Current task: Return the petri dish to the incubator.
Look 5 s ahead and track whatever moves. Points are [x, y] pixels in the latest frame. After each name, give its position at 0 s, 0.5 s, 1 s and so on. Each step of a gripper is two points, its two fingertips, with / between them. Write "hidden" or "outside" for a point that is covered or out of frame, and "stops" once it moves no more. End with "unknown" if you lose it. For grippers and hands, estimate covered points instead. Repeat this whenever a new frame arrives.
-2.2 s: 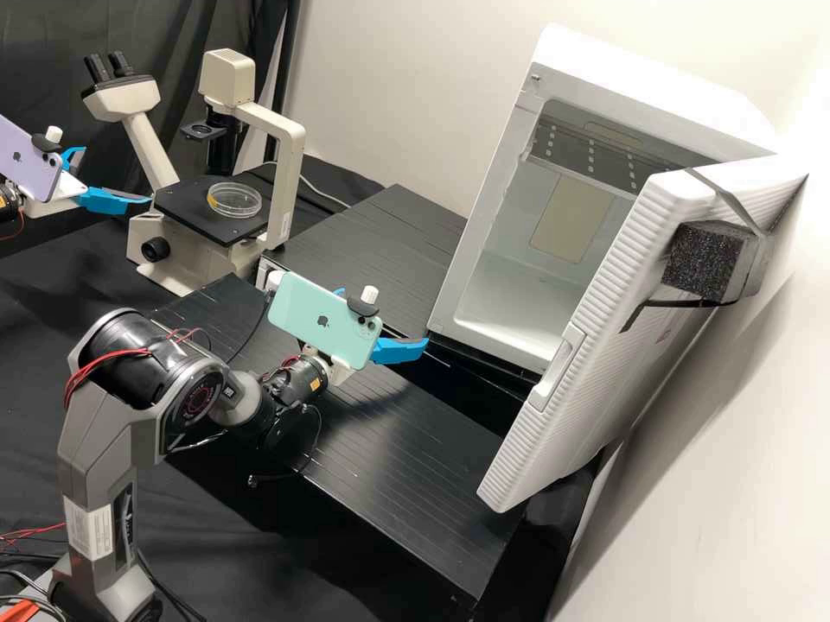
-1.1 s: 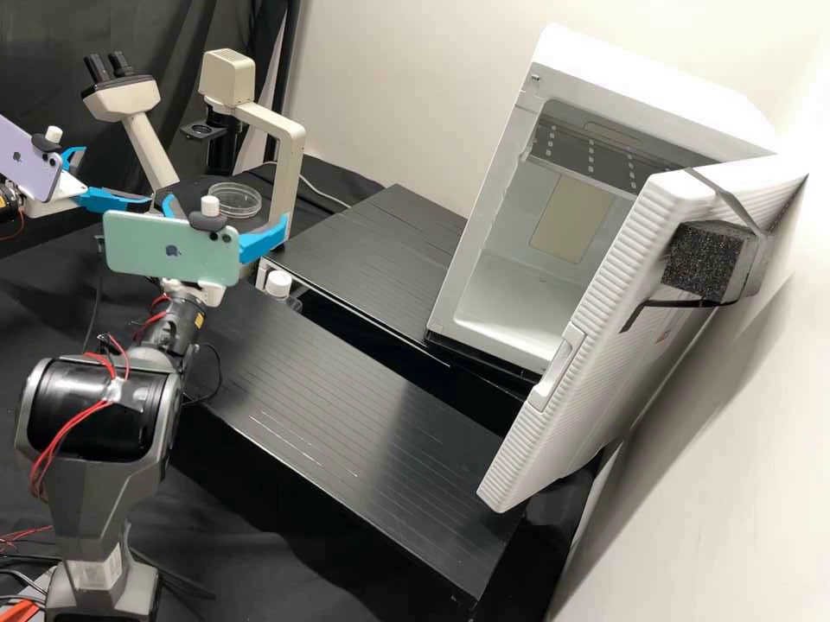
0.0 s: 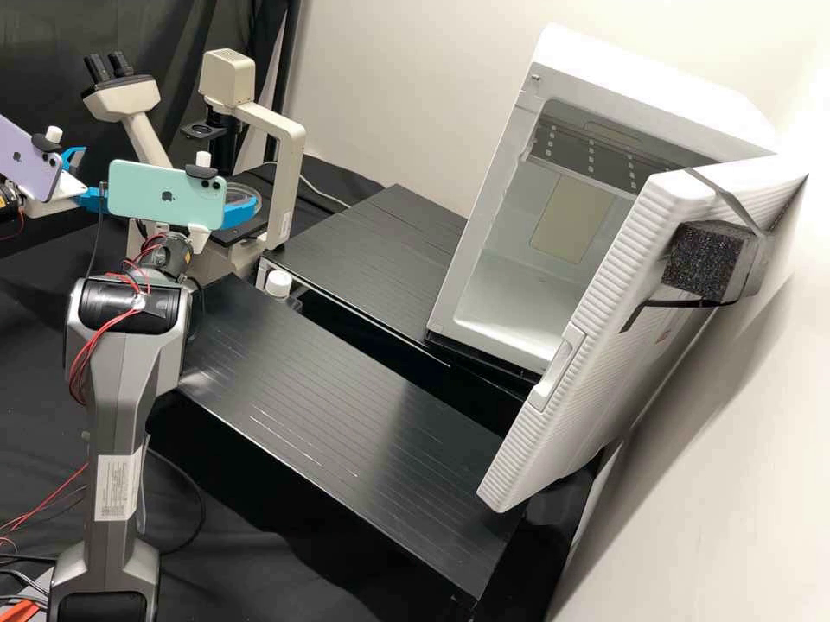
clear petri dish: [233, 200] [233, 200] [233, 200] [233, 200] [233, 200] [233, 200] [233, 200] [233, 200] [234, 199] [231, 202] [251, 211]
robot's right gripper: [258, 204]/[145, 178] [269, 215]/[166, 181] [270, 209]/[169, 178] [270, 215]/[172, 185] [274, 221]/[180, 187] [275, 220]/[181, 195] [260, 217]/[200, 200] [261, 222]/[201, 203] [261, 222]/[202, 203] [254, 204]/[189, 182] [276, 215]/[206, 194]

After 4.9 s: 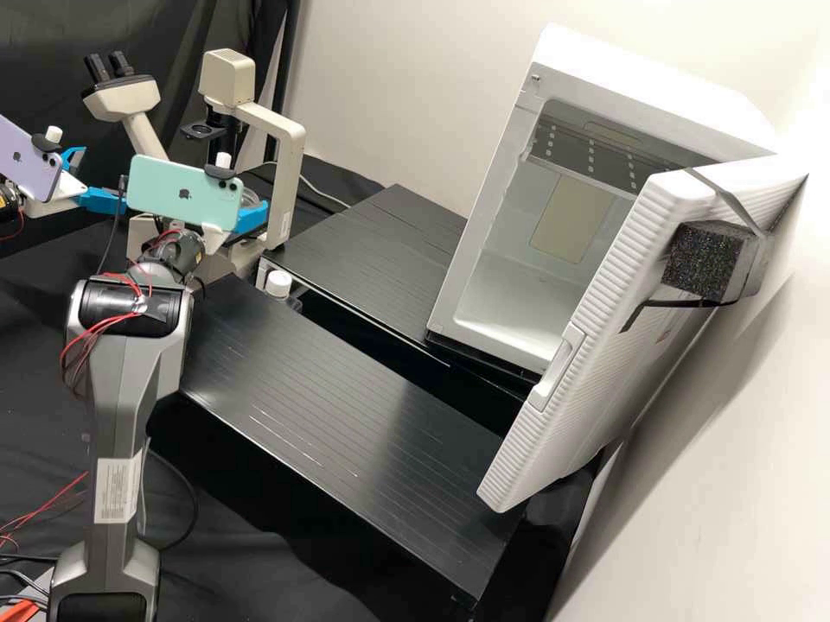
clear petri dish: [232, 200] [328, 259] [433, 316] [479, 327] [510, 325] [541, 324] [544, 320] stops
robot's right gripper: [264, 205]/[194, 183] [361, 272]/[296, 233] [460, 343]/[406, 286] [532, 330]/[479, 277] [565, 351]/[514, 302] [571, 344]/[520, 298] [578, 354]/[529, 308] [573, 353]/[525, 306] [577, 365]/[505, 292] [570, 356]/[495, 284] [554, 349]/[471, 276]

